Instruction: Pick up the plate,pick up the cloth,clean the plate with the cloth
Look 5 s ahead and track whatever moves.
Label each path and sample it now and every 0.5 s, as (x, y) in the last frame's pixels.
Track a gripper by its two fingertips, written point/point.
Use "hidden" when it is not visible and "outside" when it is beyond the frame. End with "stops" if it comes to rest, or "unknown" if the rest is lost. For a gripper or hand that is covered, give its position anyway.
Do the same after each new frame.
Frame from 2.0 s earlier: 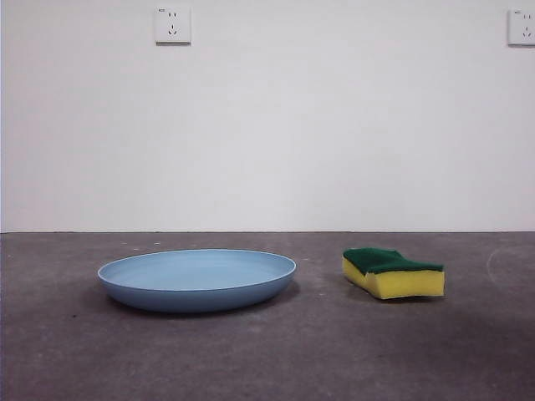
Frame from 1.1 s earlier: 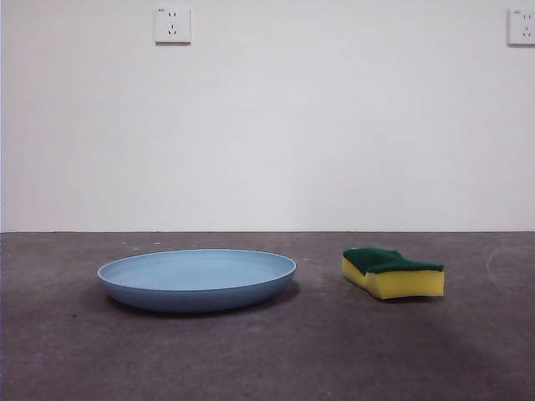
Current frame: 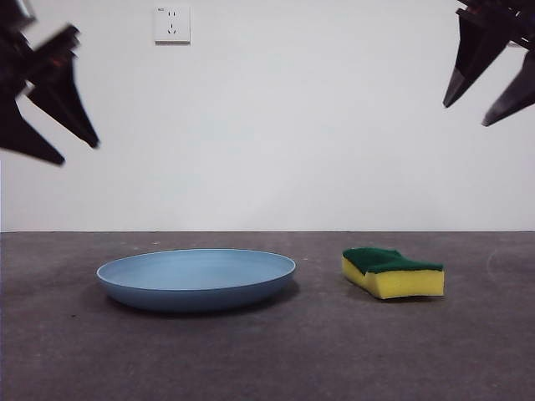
blue plate: (196, 280) (196, 280) (197, 278) (197, 221) (175, 108) (170, 117) (174, 202) (262, 209) (266, 217) (277, 197) (263, 205)
yellow and green sponge: (392, 273) (392, 273) (392, 273) (392, 273) (392, 273) (386, 274) (348, 162) (259, 193) (341, 228) (244, 185) (326, 216)
left gripper: (63, 162)/(97, 145) (99, 259)/(143, 245) (117, 277)/(148, 276) (131, 199)/(137, 198) (107, 85)/(113, 85) (102, 94)/(108, 94) (111, 171)/(116, 171) (191, 178)/(197, 179) (193, 179)/(199, 180) (197, 169)/(203, 169) (190, 176)/(196, 176)
right gripper: (446, 106)/(484, 124) (437, 104)/(497, 133) (436, 106)/(496, 134) (401, 135)/(453, 154) (371, 248)/(409, 252) (385, 268)/(393, 270) (349, 155)/(357, 157) (261, 186)/(270, 188) (339, 227)/(347, 229) (235, 181)/(244, 184) (327, 214)/(335, 216)

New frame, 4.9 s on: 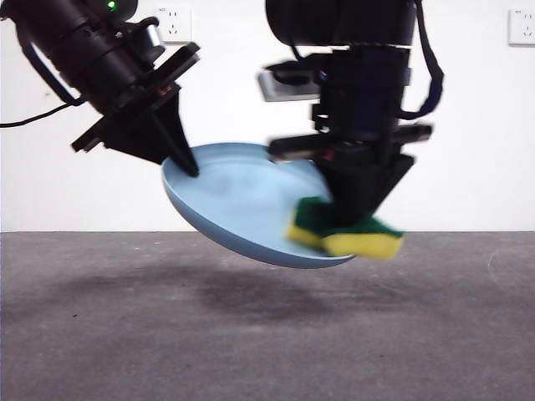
blue plate: (263, 206) (262, 203) (198, 254) (181, 275) stops
yellow and green sponge: (344, 229) (261, 167) (337, 61) (394, 32) (374, 201) (377, 259) (384, 276) stops
left gripper: (191, 175)/(196, 175) (185, 181)/(191, 182) (131, 237)/(137, 238) (97, 254)/(133, 254) (123, 91)/(162, 69) (113, 38)/(150, 13) (110, 17)/(136, 0) (120, 7)/(134, 0) outside outside outside
right gripper: (344, 226)/(352, 227) (265, 166)/(272, 169) (339, 52)/(347, 56) (398, 22)/(406, 25) (376, 192)/(384, 194) (352, 246)/(400, 247) (366, 168)/(415, 170) (397, 61)/(415, 65) outside outside outside

